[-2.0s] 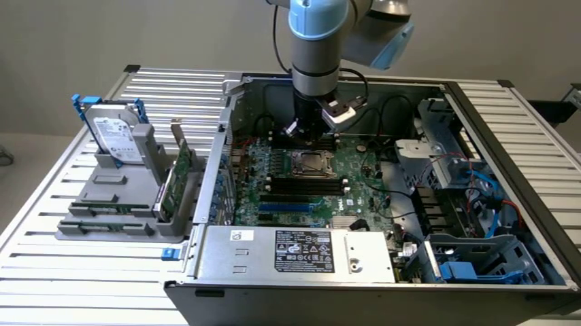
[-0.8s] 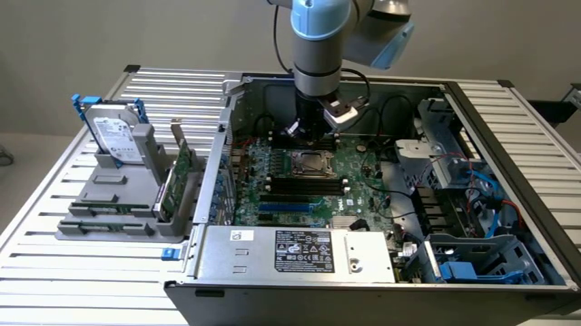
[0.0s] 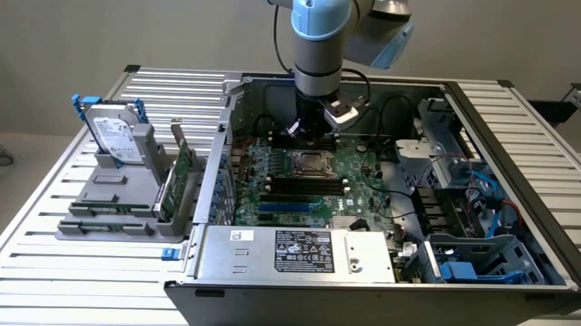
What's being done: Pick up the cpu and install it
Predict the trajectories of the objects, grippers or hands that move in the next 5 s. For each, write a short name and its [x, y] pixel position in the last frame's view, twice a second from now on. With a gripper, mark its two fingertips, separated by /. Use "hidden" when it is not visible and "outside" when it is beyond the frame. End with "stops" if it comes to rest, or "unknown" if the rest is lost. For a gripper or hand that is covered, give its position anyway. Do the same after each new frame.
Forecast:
gripper: [314, 148]/[314, 148] [314, 148]/[314, 148] [314, 148]/[314, 148] [314, 148]/[314, 148] [315, 144]/[315, 144] [315, 141]/[315, 141] [314, 139]/[314, 139] [310, 138]/[311, 138] [306, 138]/[307, 138] [302, 138]/[302, 138] [301, 139]/[301, 139]

